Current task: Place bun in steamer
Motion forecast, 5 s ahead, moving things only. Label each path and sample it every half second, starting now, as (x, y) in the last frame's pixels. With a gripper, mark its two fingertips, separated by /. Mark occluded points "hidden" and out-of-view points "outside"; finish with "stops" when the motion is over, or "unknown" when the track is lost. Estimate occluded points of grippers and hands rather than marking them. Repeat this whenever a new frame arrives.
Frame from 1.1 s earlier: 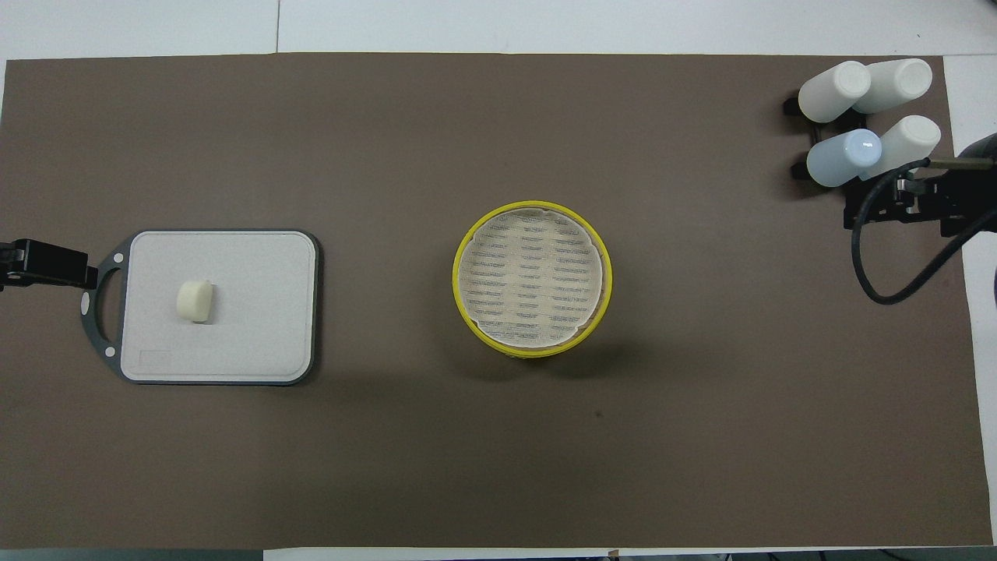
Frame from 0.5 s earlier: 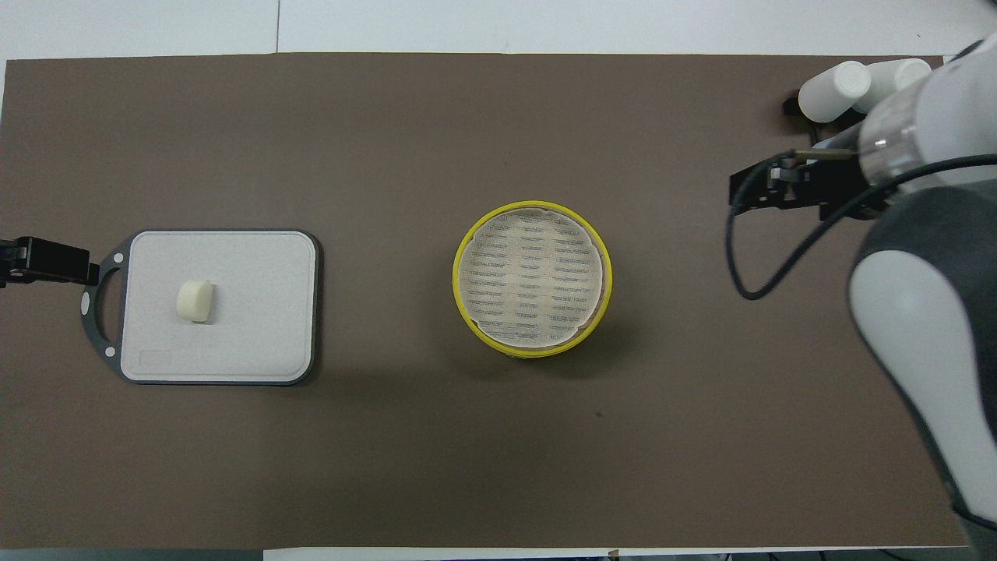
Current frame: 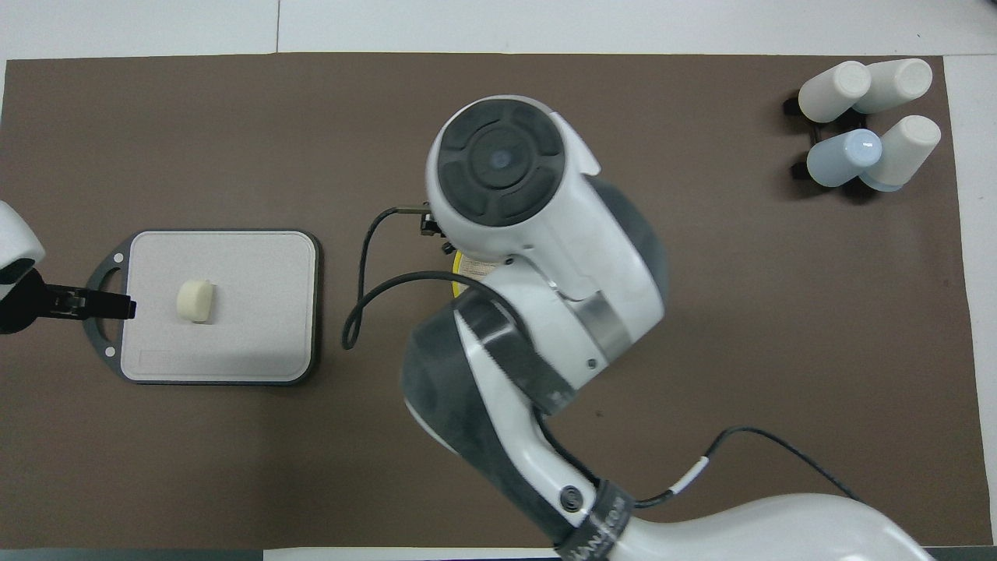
small white bun: (195, 301) (195, 301) (195, 301) (196, 300) (192, 293) (150, 263) (309, 255) hidden hidden hidden (508, 288)
yellow-rimmed woven steamer lid: (533, 277) (533, 277) (533, 277) (533, 277) (536, 277) (550, 273) hidden hidden (825, 215) (796, 222) (674, 242)
robot's left gripper: (128, 310)/(59, 306) (206, 322)/(148, 316) (217, 311)/(161, 305) (207, 307)/(180, 304) (195, 300)/(177, 298) (152, 270)/(130, 270) (292, 252)/(270, 256) (489, 280)/(470, 284) (516, 291)/(497, 295) (528, 280)/(472, 295) (321, 243)/(251, 262)
robot's right gripper: (523, 238)/(451, 232) (485, 247)/(422, 242) (486, 271)/(438, 269) (482, 271)/(444, 269) (464, 275)/(453, 274) (475, 264)/(469, 264) (622, 214)/(616, 215) (737, 217)/(730, 218) (734, 226)/(728, 227) (727, 223)/(721, 224) (578, 231)/(571, 231)

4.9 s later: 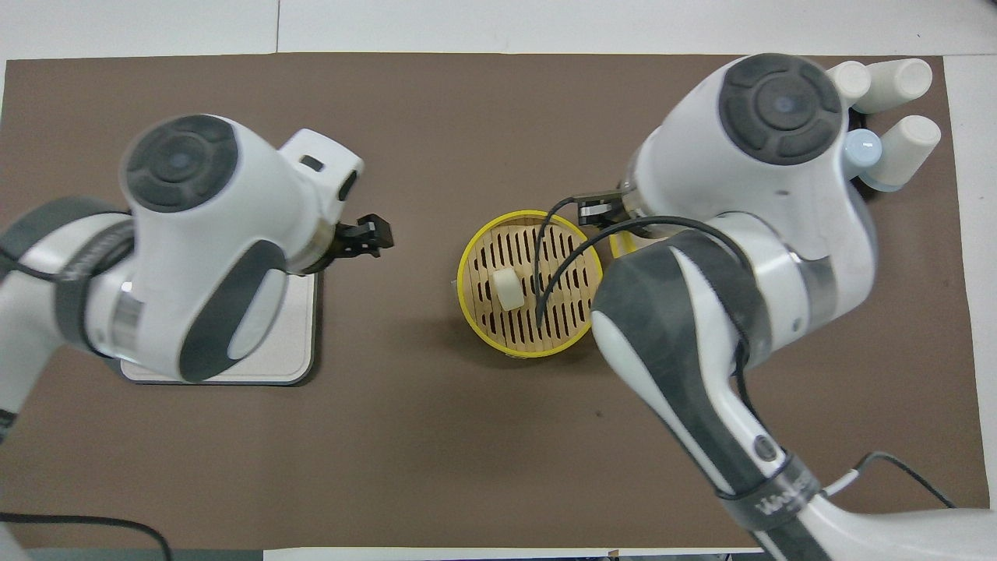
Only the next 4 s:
yellow-rimmed woven steamer lid: (706, 237) (550, 260) (535, 269) (533, 274) stops
robot's left gripper: (374, 247)/(307, 266) (176, 247)/(100, 259) (143, 258)/(63, 268) (132, 268)/(48, 277) (125, 259)/(39, 266) (122, 255)/(36, 261) (121, 252)/(36, 258) stops
robot's right gripper: (623, 225)/(616, 225) (463, 252)/(458, 252) (462, 258)/(457, 258) (460, 268)/(455, 267) (464, 272)/(449, 271) (500, 255)/(458, 248) (740, 212)/(660, 197) (902, 221)/(811, 217) (921, 222)/(834, 221)

